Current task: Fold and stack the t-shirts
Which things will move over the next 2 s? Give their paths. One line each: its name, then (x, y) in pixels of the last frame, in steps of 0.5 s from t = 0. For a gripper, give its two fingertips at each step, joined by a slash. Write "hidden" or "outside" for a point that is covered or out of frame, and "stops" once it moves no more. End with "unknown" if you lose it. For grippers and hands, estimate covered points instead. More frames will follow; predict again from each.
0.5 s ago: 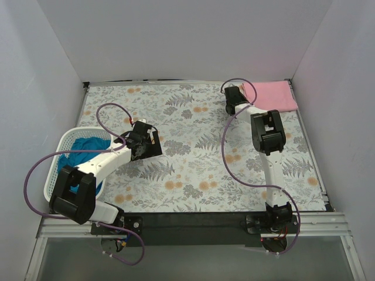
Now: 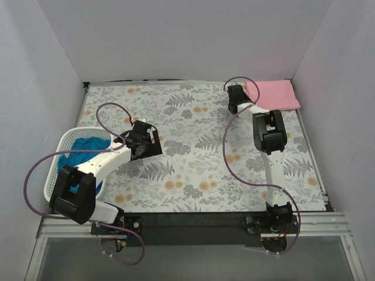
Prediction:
robot's left gripper: (142, 156)/(159, 152) (142, 155)/(159, 151) (130, 140)/(148, 134) (104, 150)/(121, 143) (107, 155)/(124, 148)
robot's right gripper: (256, 105)/(256, 105) (238, 103)/(249, 94) (249, 106)/(272, 103) (267, 144)/(290, 144) (265, 148)/(287, 148)

